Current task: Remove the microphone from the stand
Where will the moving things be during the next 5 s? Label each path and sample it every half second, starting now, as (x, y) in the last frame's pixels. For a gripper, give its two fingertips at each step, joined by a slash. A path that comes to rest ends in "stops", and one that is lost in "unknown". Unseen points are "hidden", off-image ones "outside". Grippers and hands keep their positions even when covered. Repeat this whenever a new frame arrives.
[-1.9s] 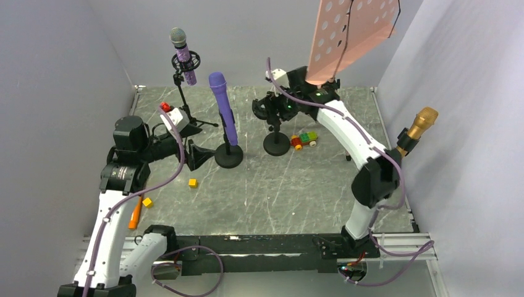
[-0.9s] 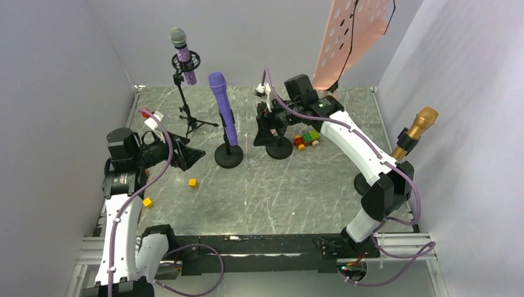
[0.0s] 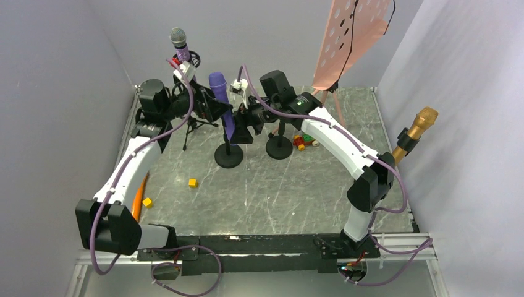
plain purple microphone: (223, 107) (228, 116) (236, 127) (242, 138) (239, 139) stops
black round-base stand with clip: (228, 146) (231, 145) (237, 157) (241, 172) (240, 172) (240, 172) (240, 172) (240, 172) (243, 170) (245, 171) (247, 175)
robot's left gripper: (220, 94)/(232, 106) (235, 104)/(236, 111) (240, 111)/(237, 117) (254, 130)/(250, 135) (247, 124)/(238, 138) (227, 120)/(231, 142) (222, 125)/(234, 141) (239, 129)/(243, 136) (243, 133)/(243, 141) (244, 126)/(243, 141) (234, 110)/(240, 134)
robot's right gripper: (230, 141)/(237, 128) (235, 144)/(242, 129) (255, 153)/(257, 131) (246, 158)/(246, 137) (242, 155)/(242, 136) (242, 153)/(242, 134) (242, 151)/(245, 132) (243, 151)/(246, 132) (244, 154)/(246, 135) (240, 148)/(240, 143) (239, 147)/(239, 144)

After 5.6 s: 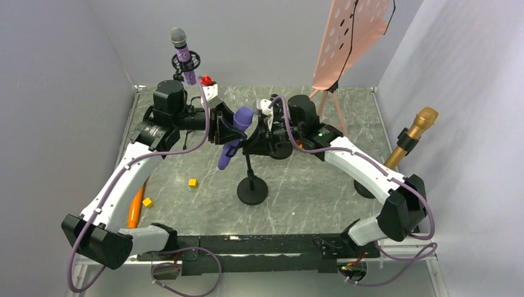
plain purple microphone: (235, 136) (233, 129) (175, 85) (166, 139) (155, 178) (149, 182) (150, 182) (148, 184) (147, 186) stops
black round-base stand with clip: (250, 178) (251, 176) (255, 177) (257, 178) stops
orange microphone: (138, 197) (138, 197) (138, 197) (138, 197) (140, 197) (140, 195) (136, 191) (123, 196) (110, 200) (101, 203) (101, 203)
robot's left gripper: (246, 125)/(247, 135) (237, 119)/(238, 128) (178, 73)/(185, 84) (169, 127)/(178, 133) (159, 167)/(168, 171) (150, 170)/(158, 173) (148, 173)/(158, 175) (147, 166)/(161, 169) (187, 144)/(197, 164) (228, 146)/(229, 170) (248, 142)/(248, 164)
robot's right gripper: (243, 150)/(244, 146) (249, 149)/(249, 144) (255, 153)/(255, 149) (257, 156)/(257, 152) (258, 156)/(258, 152) (259, 157)/(259, 153) (260, 156)/(260, 152) (260, 156)/(261, 152) (262, 160)/(262, 154) (269, 166)/(271, 146) (277, 181)/(283, 166)

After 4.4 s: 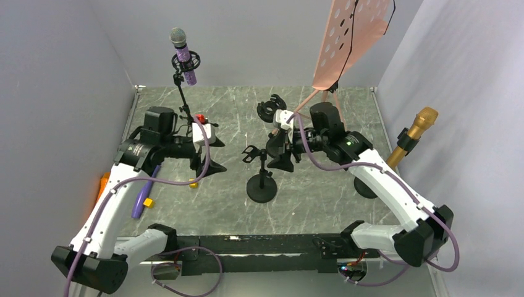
robot's left gripper: (225, 146)/(227, 169) (247, 142)/(246, 165) (252, 148)/(252, 159) (252, 154)/(252, 155) (249, 155)/(249, 155) (246, 151)/(246, 152) (244, 144)/(247, 161) (231, 138)/(236, 156) (236, 143)/(242, 165) (253, 146)/(261, 164) (251, 150)/(257, 164)
robot's right gripper: (267, 165)/(270, 145) (277, 180)/(282, 165) (271, 177)/(275, 169) (268, 176)/(269, 176) (266, 172)/(266, 170) (268, 165)/(273, 148) (276, 163)/(282, 153) (266, 158)/(273, 158) (270, 158)/(278, 157) (285, 171)/(294, 162) (289, 170)/(299, 162)

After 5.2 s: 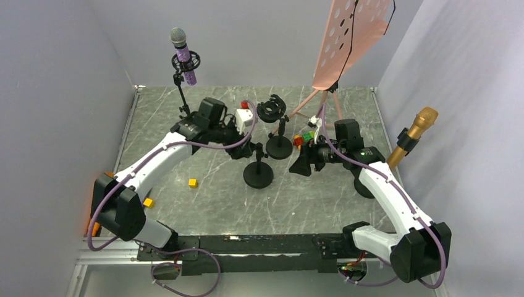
black round-base stand with clip: (258, 168) (251, 154) (251, 153) (251, 153) (244, 145) (243, 139) stops
glittery purple microphone with silver head: (183, 56) (183, 56) (183, 56) (183, 56) (183, 56) (183, 56) (183, 56) (183, 56) (185, 61) (190, 74) (195, 87)
black tripod stand with shock mount: (188, 100) (188, 100) (188, 100) (188, 100) (188, 100) (188, 100) (188, 100) (188, 100) (190, 105) (195, 116) (199, 128)
robot's left gripper: (246, 141)/(252, 154) (241, 128)/(246, 140) (232, 131)/(244, 149) (246, 135)/(255, 143) (243, 124)/(246, 128) (241, 115)/(250, 123) (212, 91)/(233, 107) (161, 61)/(188, 70) (178, 52)/(197, 59) (190, 53)/(198, 59) (196, 76)/(202, 83)
robot's right gripper: (290, 169)/(299, 161) (293, 166)/(303, 159) (294, 166)/(304, 160) (298, 164)/(308, 158) (304, 163)/(314, 159) (304, 163)/(314, 159) (302, 164)/(313, 161) (301, 162)/(310, 160) (301, 165)/(312, 162) stops

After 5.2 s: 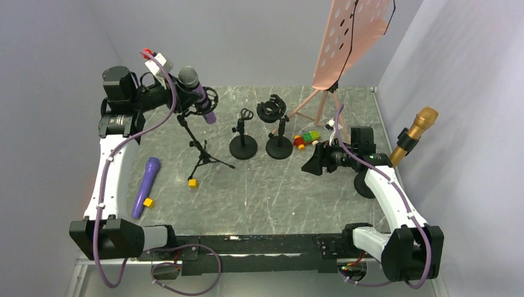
glittery purple microphone with silver head: (197, 93) (228, 122) (253, 140) (257, 145) (258, 147) (258, 148) (256, 148) (255, 148) (253, 146) (252, 144) (250, 130)
black tripod stand with shock mount: (201, 133) (222, 155) (240, 169) stops
robot's left gripper: (195, 87)/(202, 94) (235, 120)/(237, 129) (260, 134)/(258, 144) (256, 117)/(257, 145) (236, 132)/(237, 162) (239, 146)/(240, 165) (240, 154)/(240, 165) (232, 137)/(235, 162) (237, 136)/(238, 151) (238, 145)/(238, 156) (238, 146)/(238, 157)
robot's right gripper: (302, 168)/(312, 163) (304, 171)/(314, 164) (305, 168)/(314, 159) (295, 168)/(302, 151) (276, 148)/(279, 126) (261, 154)/(261, 134) (255, 152)/(254, 141) (253, 152)/(253, 141) (253, 151)/(252, 140) (251, 147)/(250, 136) (247, 139)/(247, 128)

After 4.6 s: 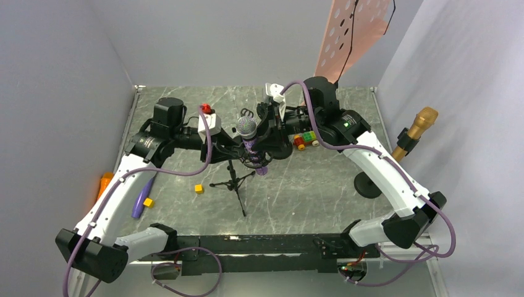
glittery purple microphone with silver head: (251, 144) (249, 124) (247, 105) (245, 89) (235, 85) (230, 87) (216, 78) (208, 96) (209, 123) (211, 130) (215, 135)
robot's left gripper: (238, 146)/(238, 157) (238, 146)/(238, 157) (238, 145)/(239, 165) (228, 97)/(237, 127) (238, 91)/(244, 109) (238, 92)/(242, 108) (231, 85)/(234, 96) (204, 95)/(212, 102) (209, 125)/(215, 130) (211, 128)/(218, 132) (212, 131)/(222, 137)
robot's right gripper: (250, 147)/(250, 136) (245, 132)/(245, 120) (242, 82)/(244, 67) (242, 95)/(245, 82) (233, 90)/(235, 77) (229, 93)/(230, 81) (223, 95)/(226, 70) (265, 114)/(274, 88) (267, 119)/(276, 94) (268, 126)/(276, 101) (268, 134)/(277, 112)

